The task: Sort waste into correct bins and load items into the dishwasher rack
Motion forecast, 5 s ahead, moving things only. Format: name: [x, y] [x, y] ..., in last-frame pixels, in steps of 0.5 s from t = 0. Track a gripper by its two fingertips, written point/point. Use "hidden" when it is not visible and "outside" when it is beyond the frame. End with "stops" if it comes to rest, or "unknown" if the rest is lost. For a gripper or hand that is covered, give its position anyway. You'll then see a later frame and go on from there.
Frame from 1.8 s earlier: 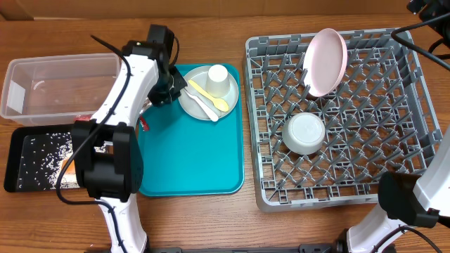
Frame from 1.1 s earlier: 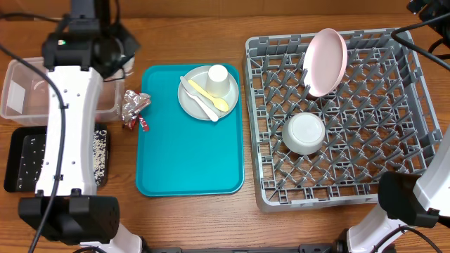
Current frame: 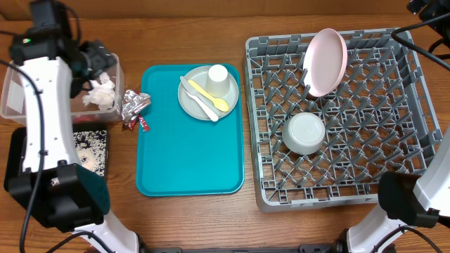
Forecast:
robot's left gripper: [88, 85]/[115, 64] [125, 80]/[160, 76] [134, 89]/[167, 95] [136, 91]/[168, 98] [137, 95]/[168, 104] [136, 95]/[166, 104] [138, 98]/[166, 108] [144, 100]/[160, 106] [146, 101]/[158, 105] [150, 102]/[150, 102] [152, 105]/[152, 105]

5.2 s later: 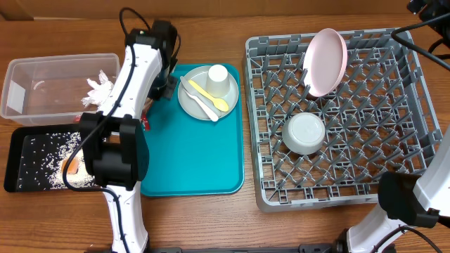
silver and red foil wrapper: [140, 108] [142, 87] [84, 66] [62, 89] [58, 93] stops
robot's left gripper: [154, 97]/[154, 97] [145, 66]/[146, 66] [73, 45]/[73, 45] [22, 59]/[56, 40] [41, 77]/[76, 54] [57, 91]/[99, 68] [98, 161]/[136, 141] [80, 172]/[114, 144] [52, 192]/[76, 153] stops
robot's right gripper: outside outside outside outside outside outside outside outside outside outside [222, 27]/[261, 24]

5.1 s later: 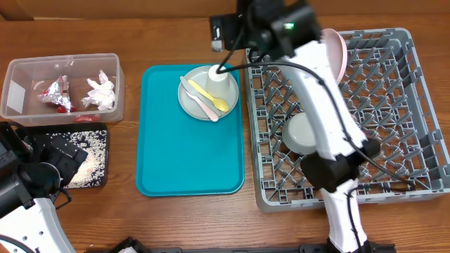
white cup: [218, 80] [218, 80] [218, 80] [215, 82] [212, 83] [212, 83] [217, 75] [230, 50] [325, 34] [394, 52] [394, 74]
robot's right gripper: [216, 36]/[254, 32] [208, 62]/[239, 55] [205, 78]/[235, 71] [199, 87]/[223, 80] [198, 86]/[227, 76] [199, 80]/[220, 73] [204, 81]/[222, 75] [220, 42]/[241, 37] [335, 12]/[361, 19] [408, 31]/[430, 45] [391, 61]/[411, 73]

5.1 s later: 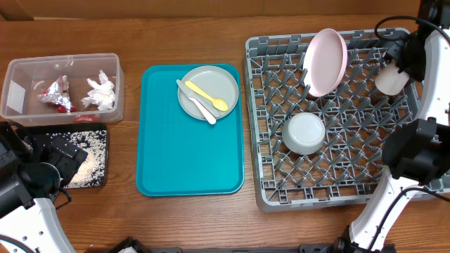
white cup: [392, 79] [387, 85] [382, 92] hidden hidden [382, 92] stops
pale pink plastic fork: [199, 106] [199, 106] [199, 106] [199, 106] [199, 106] [199, 106] [199, 106] [198, 106] [196, 107] [197, 104] [224, 75]
robot's right gripper: [391, 64]/[411, 76] [388, 69]/[411, 82] [384, 69]/[411, 86] [366, 25]/[394, 42] [242, 61]/[271, 52] [204, 100]/[225, 89] [196, 113]/[212, 104] [196, 120]/[207, 112] [200, 117]/[204, 114] [202, 117]/[206, 115] [225, 79]/[229, 78]

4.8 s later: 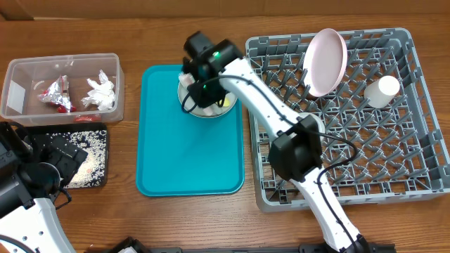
pale pink plastic fork: [197, 95] [266, 45] [268, 60] [262, 76] hidden hidden [254, 84] stops
robot's right gripper: [203, 102]/[207, 100] [267, 59]/[272, 58] [268, 73]/[273, 72] [258, 75]/[276, 73] [243, 71]/[262, 69] [195, 89]/[214, 80] [200, 102]/[218, 94] [197, 105]/[213, 97] [198, 104]/[210, 97] [204, 101]/[216, 95] [198, 100]/[210, 94]

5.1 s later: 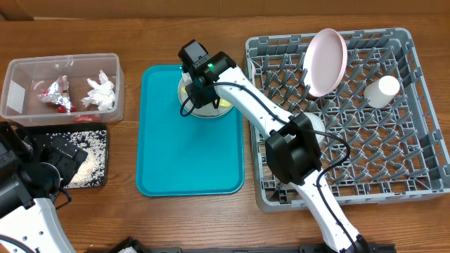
grey plastic knife: [198, 93] [198, 93] [199, 91] [230, 73] [277, 48] [269, 61] [261, 95] [259, 103] stops
yellow plastic spoon: [207, 97] [207, 92] [208, 88] stops
robot's right gripper: [198, 101]/[210, 95] [200, 105]/[211, 100] [205, 103]/[206, 102] [222, 76]/[224, 75] [276, 58]/[279, 58] [266, 74]/[270, 74] [250, 68]/[277, 67] [207, 63]/[234, 57] [203, 69]/[207, 69] [216, 71]/[217, 71] [222, 84]/[223, 84]

